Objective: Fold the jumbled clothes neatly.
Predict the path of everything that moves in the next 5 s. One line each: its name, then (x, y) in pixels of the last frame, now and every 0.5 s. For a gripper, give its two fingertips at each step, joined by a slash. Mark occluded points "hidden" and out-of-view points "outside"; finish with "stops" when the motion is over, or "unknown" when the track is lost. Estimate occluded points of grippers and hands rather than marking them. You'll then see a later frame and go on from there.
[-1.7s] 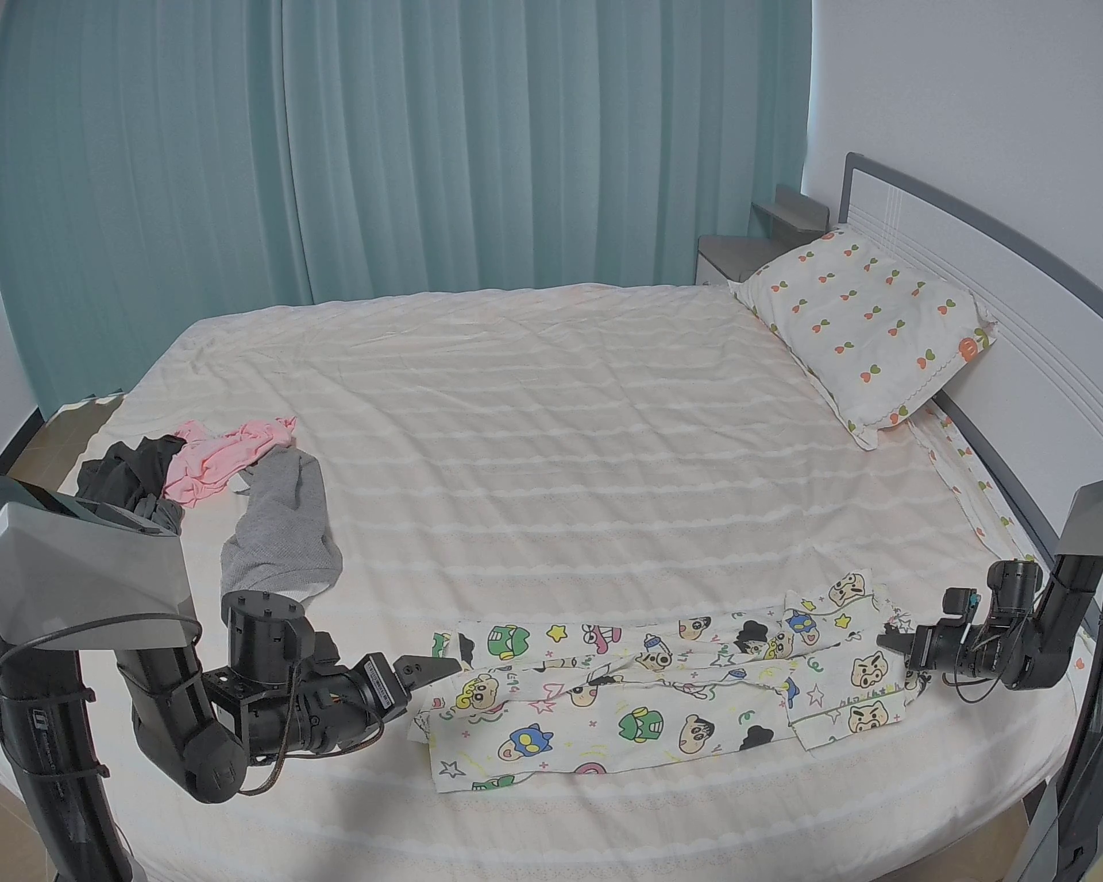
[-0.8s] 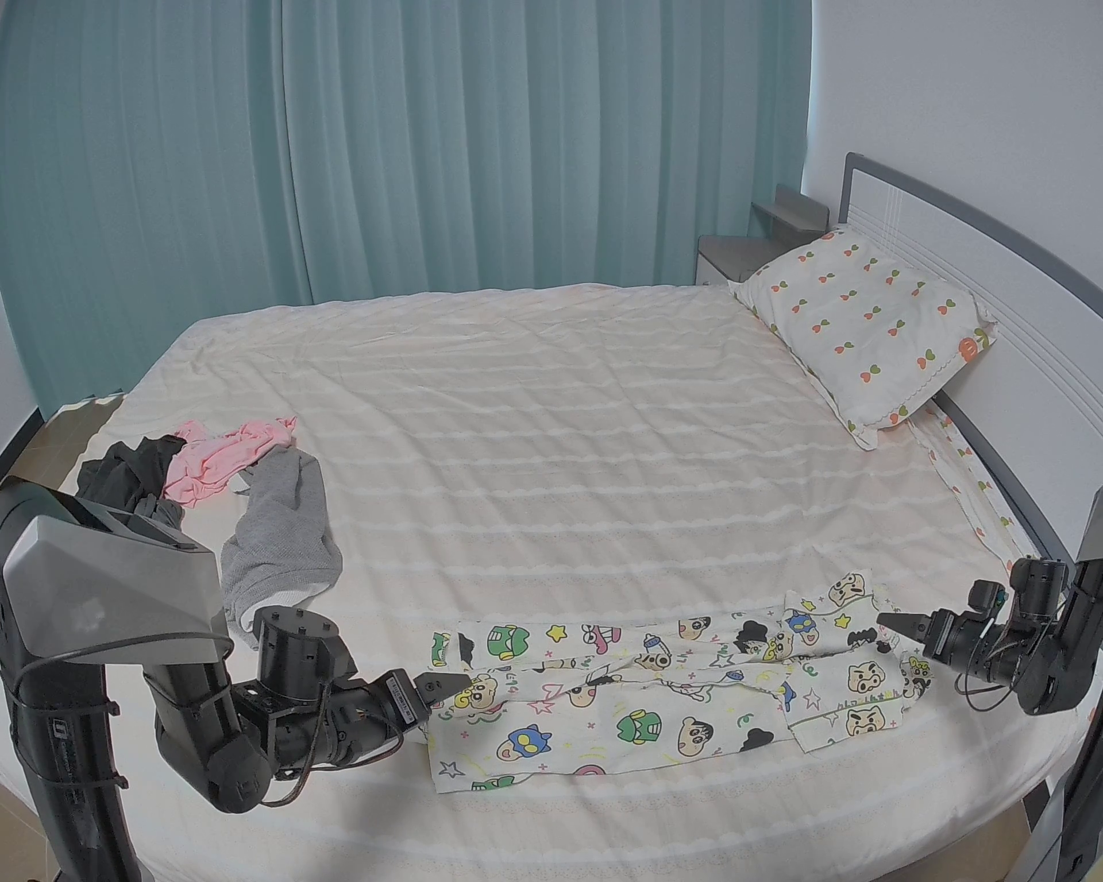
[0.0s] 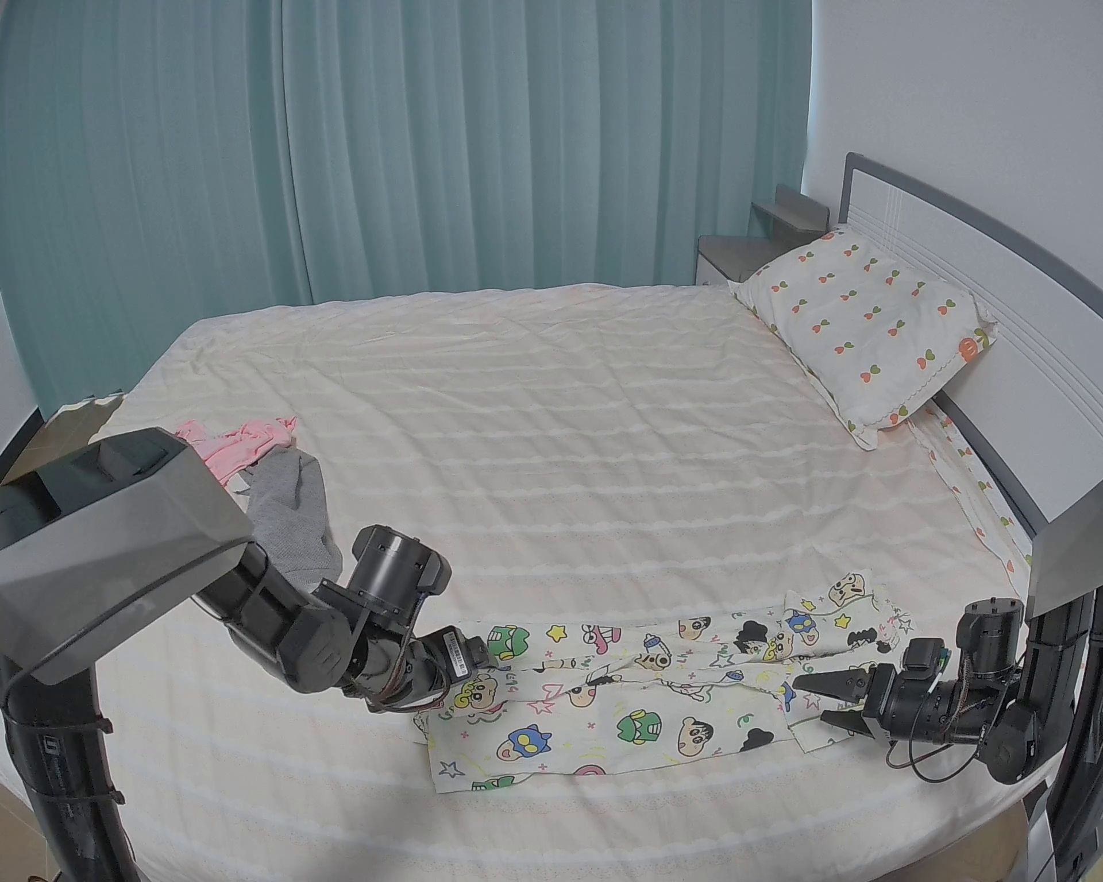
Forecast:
white cartoon-print garment: (665, 689) (665, 689) (665, 689) (665, 689) (665, 689) (665, 689) (660, 688) (644, 690) (615, 692) (564, 694) (512, 691)
robot's left gripper: (410, 690)/(490, 662) (401, 703)/(483, 691) (402, 695)/(483, 687) (417, 698)/(498, 693) (415, 703)/(496, 701) (426, 703)/(495, 702) (453, 703)/(457, 703) (425, 694)/(430, 694) (383, 688)/(387, 688) (307, 657)/(311, 655) (241, 627)/(244, 624)

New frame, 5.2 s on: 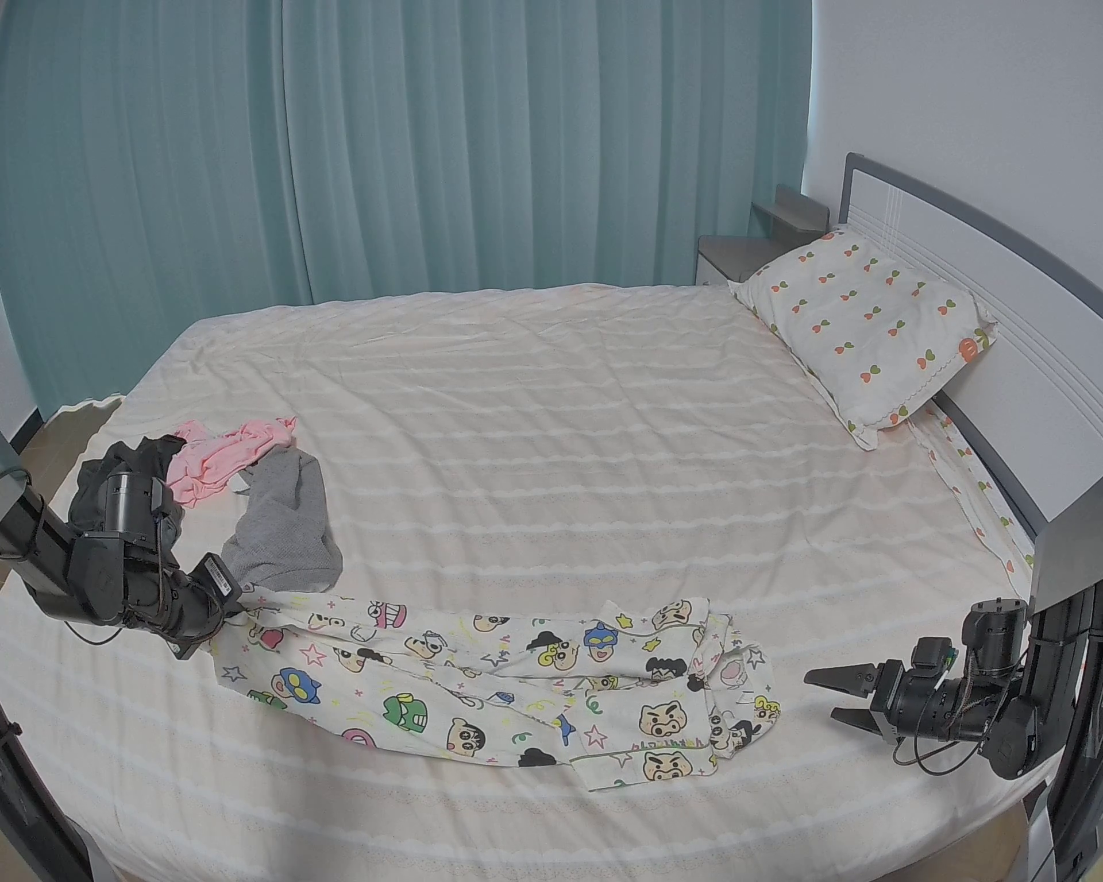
white cartoon-print garment: (495, 689) (536, 693) (598, 686) (618, 687) (624, 693) (624, 697) (631, 698) (639, 698) (658, 703) stops
robot's left gripper: (247, 615)/(250, 612) (412, 598)/(416, 596) (579, 562)/(585, 559) (645, 550)/(651, 547) (611, 565)/(710, 521) (532, 571)/(624, 523) (407, 593)/(464, 525) (389, 615)/(431, 544) (385, 633)/(427, 565) (387, 640)/(428, 574) (387, 650)/(429, 585)
robot's right gripper: (809, 676)/(835, 711) (809, 676)/(834, 711) (807, 677)/(833, 712) (808, 676)/(833, 711) (808, 676)/(834, 711) (812, 665)/(839, 700) (739, 637)/(786, 667) (682, 626)/(760, 642) (646, 658)/(739, 652) (579, 702)/(670, 686) (630, 698)/(714, 672)

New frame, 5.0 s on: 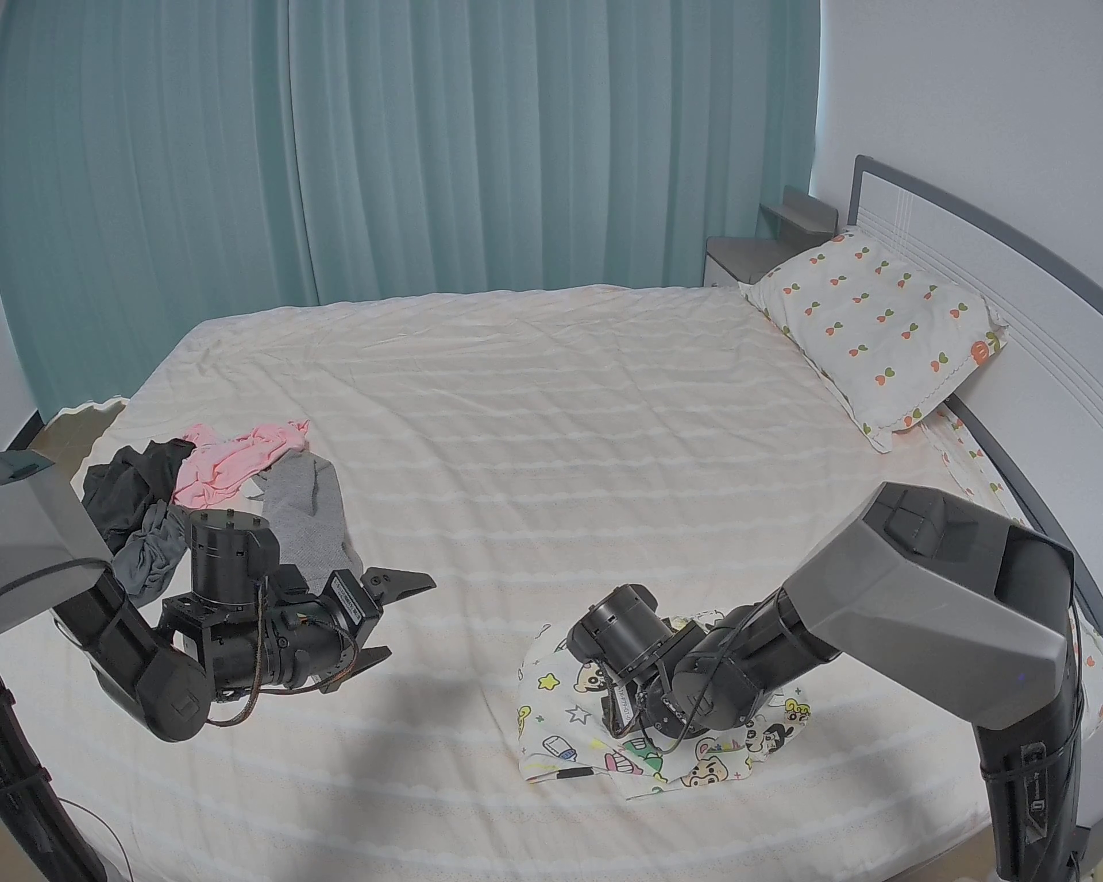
robot's right gripper: (630, 698)/(714, 672) (708, 698)/(793, 671) (766, 687)/(847, 667) (735, 646)/(821, 629) (645, 636)/(732, 608) (638, 656)/(714, 612) (646, 691)/(717, 639) (729, 695)/(800, 644) (794, 657)/(868, 615) (669, 622)/(751, 579) (635, 690)/(707, 640)

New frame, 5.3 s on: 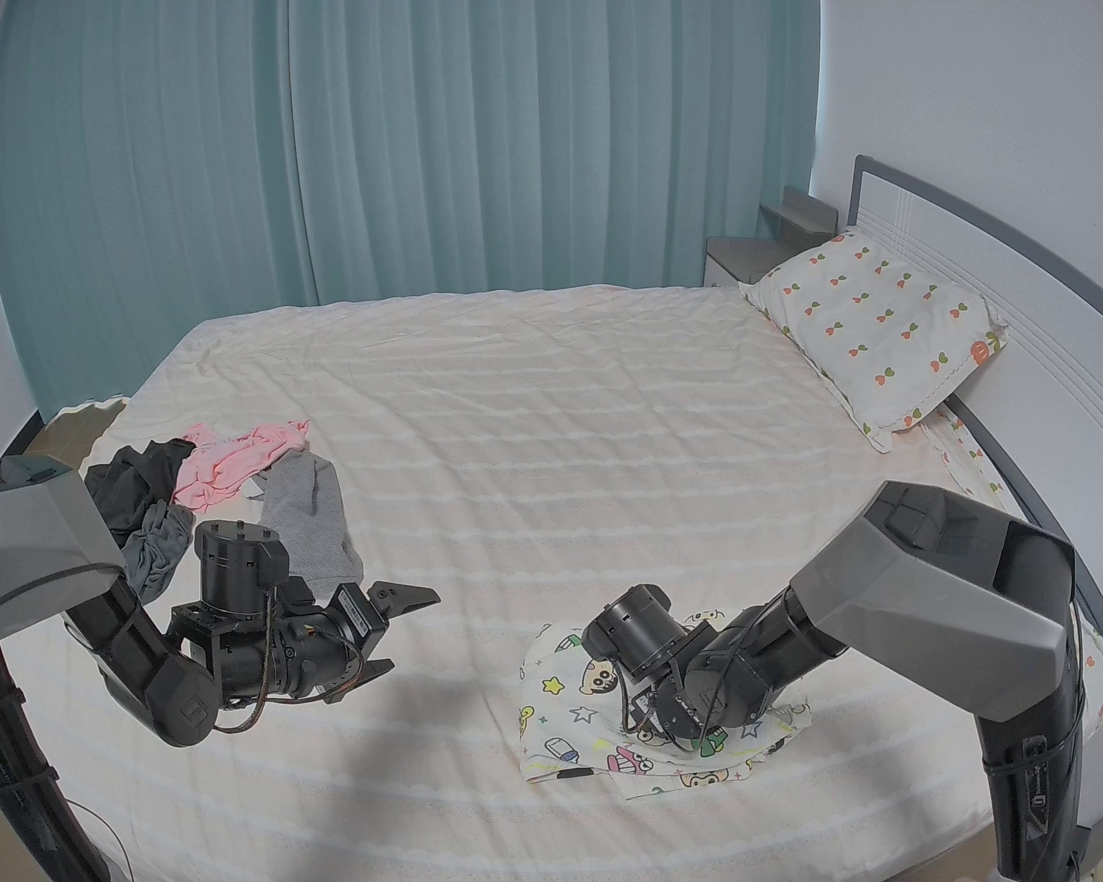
robot's right gripper: (661, 702)/(730, 649) (707, 694)/(778, 642) (776, 689)/(847, 641) (761, 636)/(839, 614) (718, 645)/(796, 635) (680, 676)/(756, 676) (685, 642)/(758, 652) (699, 629)/(770, 642) (715, 620)/(741, 627) (749, 600)/(752, 601) (749, 585)/(752, 585)

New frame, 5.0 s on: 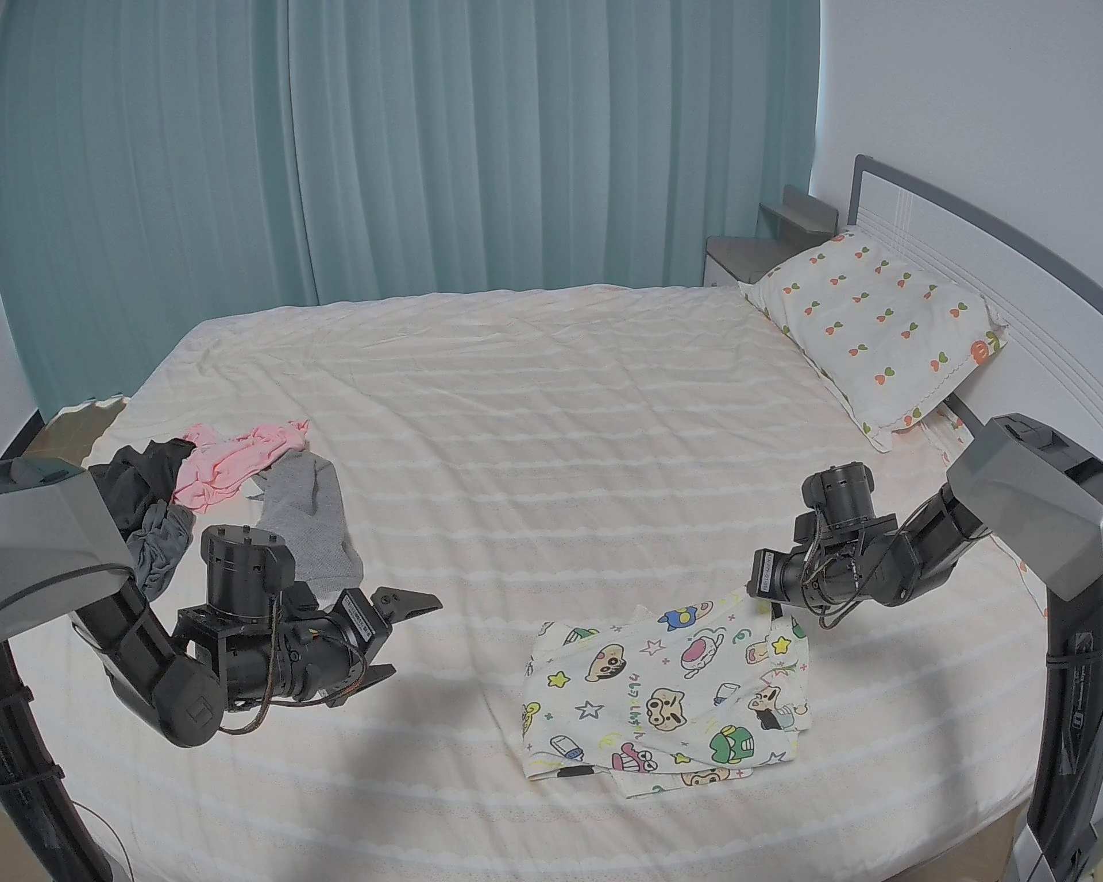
white cartoon-print garment: (667, 693) (665, 696) (662, 682) (658, 669) (655, 658) (655, 658) (655, 658) (658, 658) stops
robot's right gripper: (749, 585)/(752, 585) (730, 591)/(792, 605) (742, 635)/(806, 656) (735, 656)/(795, 674) (731, 651)/(789, 670) (716, 661)/(773, 678) (750, 679)/(752, 680) (772, 688)/(774, 688) (787, 694)/(790, 695) (802, 686)/(804, 687) (808, 694)/(810, 695)

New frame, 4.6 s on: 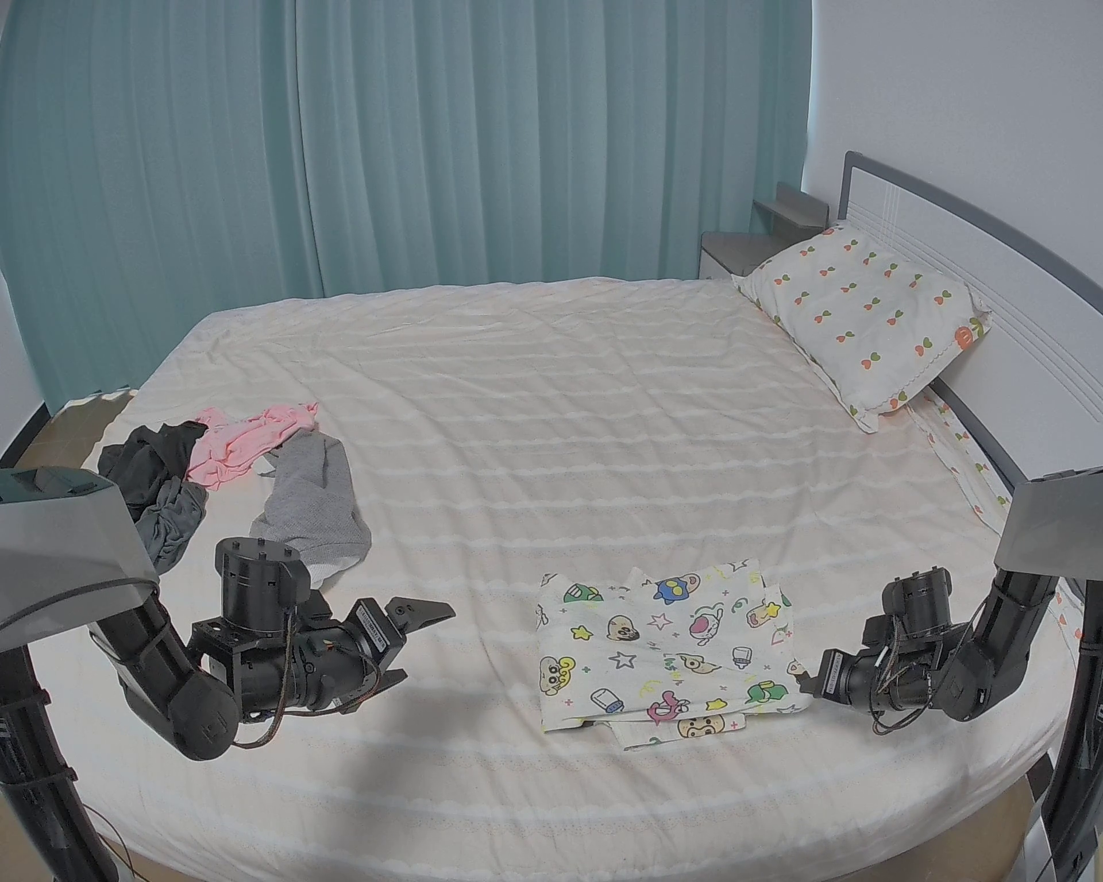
white cartoon-print garment: (669, 655) (665, 656) (661, 657) (660, 658) (660, 658) (660, 658) (660, 656) (660, 653) (660, 654) (660, 655) (629, 659)
robot's left gripper: (404, 672)/(449, 613) (404, 673)/(449, 614) (404, 673)/(449, 614) (412, 682)/(460, 627) (414, 686)/(463, 631) (414, 687)/(464, 633) (414, 687)/(464, 633) (414, 688)/(464, 634) (426, 692)/(478, 641) (432, 696)/(486, 647) (432, 698)/(486, 649)
robot's right gripper: (805, 687)/(807, 688) (807, 697)/(809, 698) (793, 704)/(816, 708) (776, 643)/(835, 657) (737, 581)/(791, 598) (719, 601)/(772, 615) (739, 604)/(743, 605) (758, 583)/(760, 584) (745, 603)/(795, 618) (755, 601)/(805, 622) (756, 601)/(806, 621)

